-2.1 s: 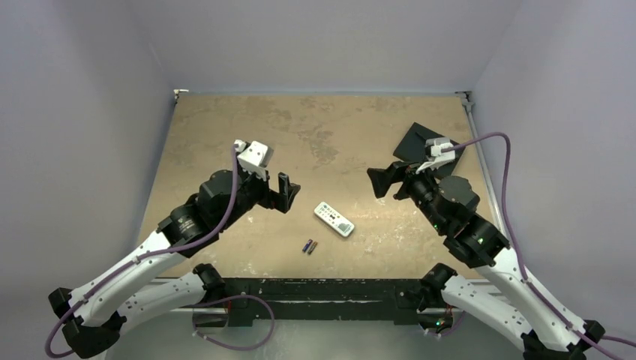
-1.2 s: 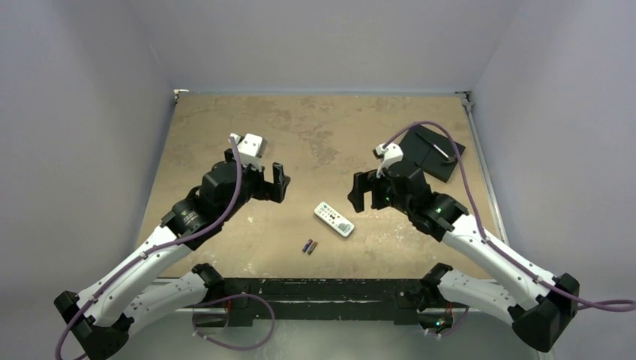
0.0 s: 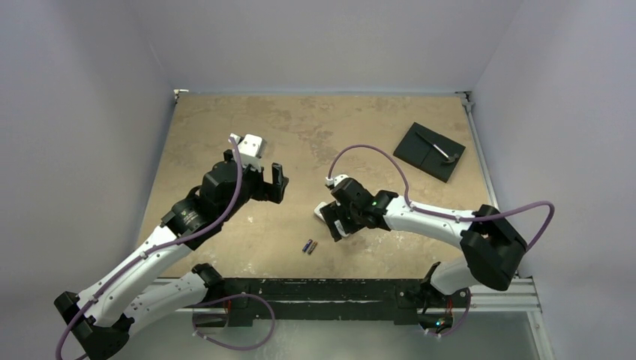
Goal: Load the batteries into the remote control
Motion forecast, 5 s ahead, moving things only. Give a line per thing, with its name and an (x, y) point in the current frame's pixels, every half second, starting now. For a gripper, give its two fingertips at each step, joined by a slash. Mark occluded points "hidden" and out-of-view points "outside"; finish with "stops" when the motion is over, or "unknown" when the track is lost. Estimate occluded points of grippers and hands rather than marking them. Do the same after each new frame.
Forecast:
white and grey remote control: (334, 219) (334, 219) (334, 219) (334, 219) (334, 218) (334, 217) (329, 215) (321, 222) (310, 233) (306, 236) (305, 237)
robot's left gripper: (259, 169)/(287, 178) (259, 169)/(288, 179) (259, 170)/(288, 179) (260, 170)/(289, 180) (260, 170)/(289, 180) (261, 171)/(289, 181) (269, 176)/(296, 185) (281, 199)/(303, 201) (293, 222)/(307, 221) (300, 228)/(307, 228) (303, 229)/(305, 229)
robot's right gripper: (332, 234)/(355, 221) (333, 234)/(356, 222) (331, 235)/(352, 223) (330, 238)/(347, 226) (332, 238)/(346, 228) (333, 234)/(345, 226) (331, 232)/(344, 223) (324, 241)/(335, 230) (319, 252)/(329, 237) (315, 256)/(324, 240) (316, 256)/(324, 240)

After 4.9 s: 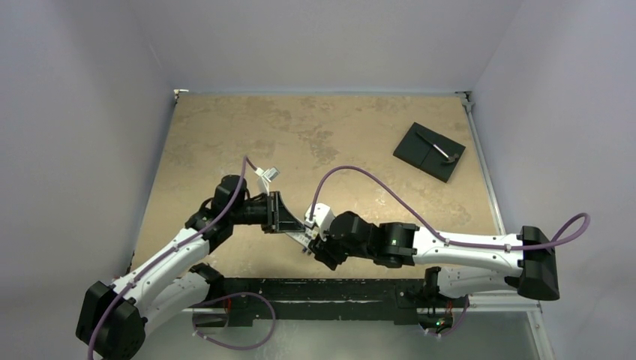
white and grey remote control: (305, 237) (307, 236) (308, 236) (311, 236) (312, 237) (311, 238) (315, 238) (322, 231) (323, 218) (319, 206) (316, 201)
robot's left gripper: (303, 229)/(305, 229) (303, 229)/(305, 228) (302, 230)/(303, 228) (302, 231)/(303, 229) (302, 233)/(303, 230) (302, 234)/(303, 231) (301, 238)/(304, 230) (299, 235)/(305, 225) (295, 233)/(302, 224) (298, 225)/(302, 219) (301, 222)/(302, 215)
robot's right gripper: (315, 255)/(324, 240) (313, 257)/(328, 232) (306, 261)/(323, 234) (298, 251)/(312, 230) (306, 245)/(311, 237) (306, 245)/(310, 238) (309, 245)/(314, 239) (320, 239)/(325, 233) (317, 221)/(324, 217) (315, 207)/(322, 205) (316, 201)/(320, 201)

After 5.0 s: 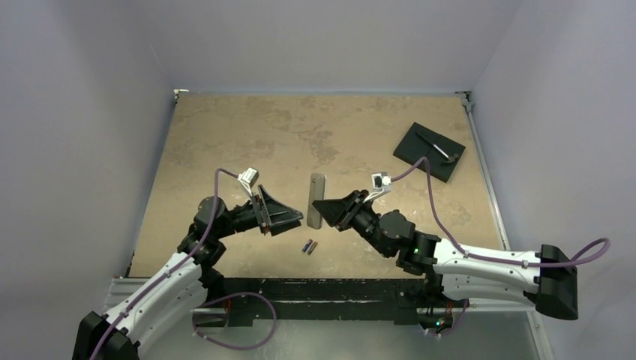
white and grey remote control: (316, 201) (320, 191) (307, 191) (299, 193) (299, 194) (300, 196) (303, 201) (309, 204) (311, 210) (312, 222) (312, 230)
grey battery cover: (317, 192) (323, 182) (310, 182) (302, 184) (302, 185) (303, 188) (307, 193) (314, 196) (318, 204) (319, 217) (320, 226)
robot's left gripper: (301, 222)/(302, 215) (301, 217)/(297, 211) (300, 213)/(293, 208) (298, 213)/(295, 211) (297, 213)/(295, 212) (297, 216)/(295, 215) (299, 220)/(297, 220) (303, 223)/(302, 223) (301, 228)/(301, 229) (297, 239)/(296, 242) (298, 249)/(297, 251)
robot's right gripper: (316, 201)/(320, 201) (323, 192)/(324, 192) (311, 193)/(311, 192) (303, 194)/(303, 194) (302, 195)/(301, 195) (319, 203)/(317, 203) (334, 201)/(334, 195) (322, 204)/(333, 192) (327, 216)/(336, 196) (332, 231)/(334, 208) (329, 229)/(330, 212)

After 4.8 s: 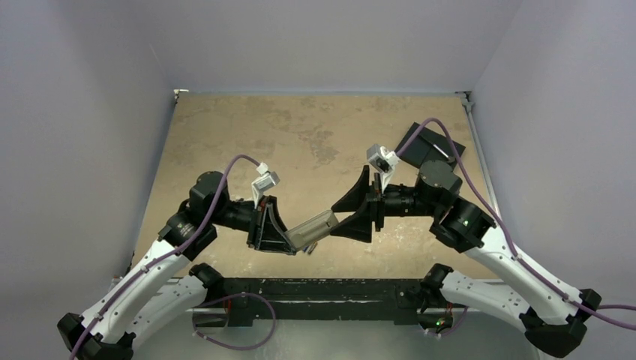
white and grey remote control: (312, 230) (312, 232) (313, 236) (316, 229) (317, 219) (313, 218) stops
robot's left gripper: (297, 248)/(296, 250) (298, 249)/(297, 252) (300, 245)/(298, 253) (301, 228)/(302, 242) (300, 222)/(299, 232) (300, 219)/(296, 226) (299, 218)/(298, 222) stops
robot's right gripper: (332, 229)/(333, 208) (327, 230)/(328, 219) (327, 230)/(327, 227) (337, 227)/(337, 223) (338, 216)/(338, 213) (333, 216)/(333, 214) (334, 216)/(333, 214) (335, 217)/(334, 215) (335, 219)/(335, 216) (346, 213)/(351, 207) (339, 217)/(344, 211)

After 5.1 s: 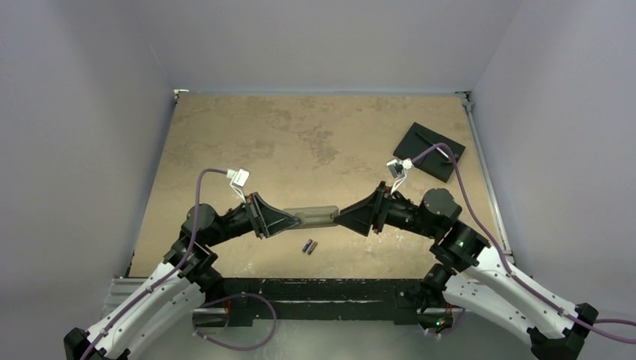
robot's right gripper: (336, 217)/(341, 211) (333, 218)/(337, 211) (331, 218)/(335, 212) (330, 221)/(335, 215) (328, 220)/(335, 214) (322, 220)/(332, 214) (320, 221)/(332, 215) (319, 220)/(331, 214) (313, 220)/(323, 214) (321, 221)/(333, 215) (322, 221)/(334, 216)

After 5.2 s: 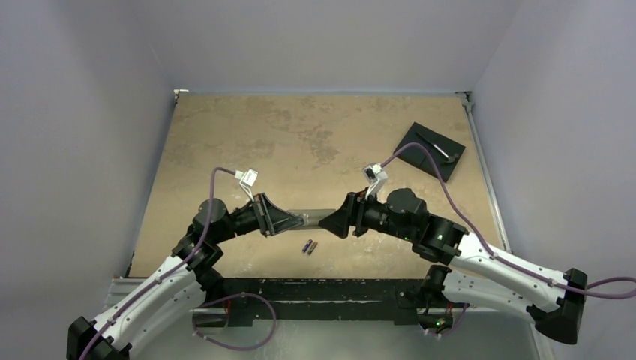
grey battery cover: (321, 219) (320, 218) (320, 217) (320, 218) (320, 219) (320, 220) (318, 221) (320, 227) (343, 253) (366, 279) (376, 284)

